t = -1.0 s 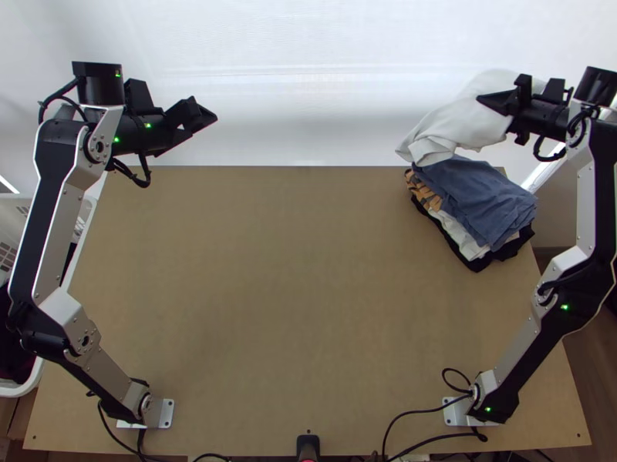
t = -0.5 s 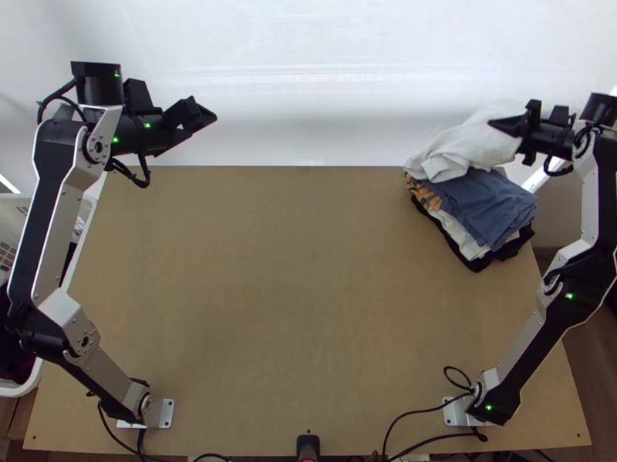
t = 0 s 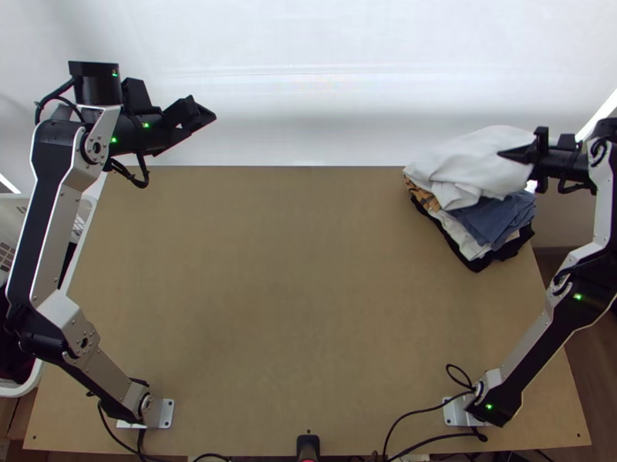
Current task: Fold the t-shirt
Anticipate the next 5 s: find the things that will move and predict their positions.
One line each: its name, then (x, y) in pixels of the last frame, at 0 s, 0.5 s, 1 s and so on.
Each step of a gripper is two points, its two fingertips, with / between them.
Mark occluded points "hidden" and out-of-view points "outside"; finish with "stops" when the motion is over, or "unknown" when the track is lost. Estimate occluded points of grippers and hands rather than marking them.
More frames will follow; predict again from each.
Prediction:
folded white t-shirt: (472, 166) (477, 184) (480, 186) (475, 188) stops
robot's left gripper: (204, 122)/(204, 122) (208, 123)/(208, 123) (208, 123)/(208, 123) (186, 114)/(186, 114) (182, 113)/(182, 113) (140, 97)/(140, 97) (6, 135)/(6, 135) (50, 255)/(50, 255) (103, 278)/(103, 278) (109, 280)/(109, 280) (109, 280)/(109, 280)
robot's right gripper: (498, 155)/(498, 155) (521, 178)/(521, 178) (592, 149)/(592, 149) (525, 154)/(525, 154) (521, 175)/(521, 175) (576, 115)/(576, 115) outside (543, 235)/(543, 235) (497, 267)/(497, 267) (487, 276)/(487, 276) (487, 276)/(487, 276)

